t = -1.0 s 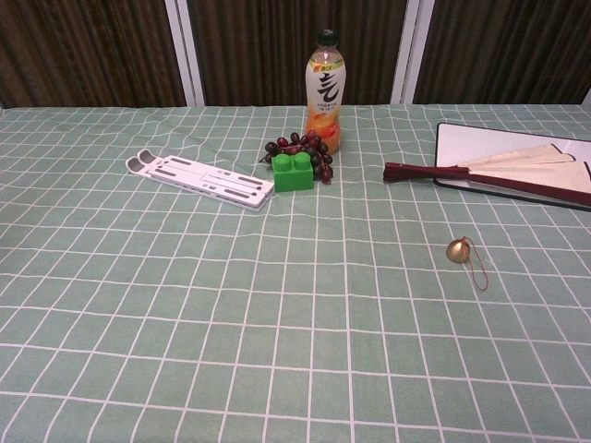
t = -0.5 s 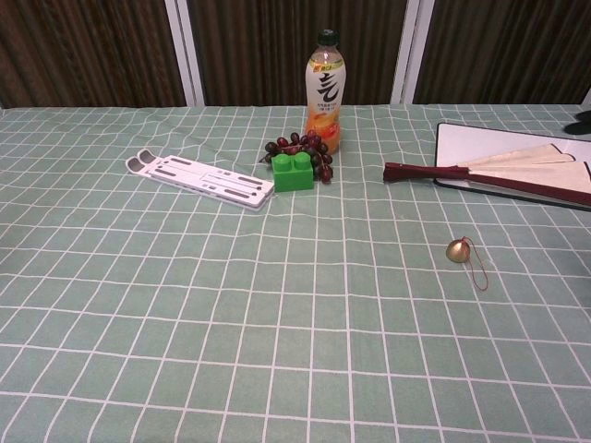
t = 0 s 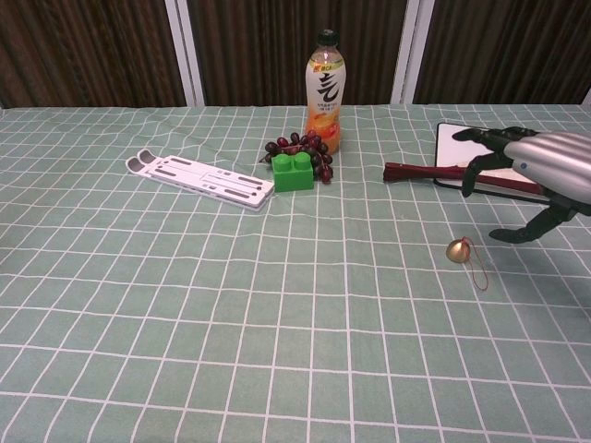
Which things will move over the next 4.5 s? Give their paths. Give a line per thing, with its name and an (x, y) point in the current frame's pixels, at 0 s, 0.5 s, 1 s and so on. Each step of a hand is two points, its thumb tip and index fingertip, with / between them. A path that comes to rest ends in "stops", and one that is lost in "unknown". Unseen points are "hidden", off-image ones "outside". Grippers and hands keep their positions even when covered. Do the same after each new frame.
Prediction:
small brass bell with red cord: (458, 251) (458, 251) (458, 251) (457, 251) (449, 240) (440, 220) (458, 236) (444, 247) (431, 257) (432, 256)
right robot hand: (490, 234)/(465, 195) (466, 245)/(458, 226) (466, 244)/(457, 231) (464, 244)/(459, 237) (456, 234)/(454, 228) (450, 214)/(447, 208) (468, 230)/(464, 223) (454, 241)/(451, 234) (438, 249)/(433, 244) (452, 229)/(419, 206)

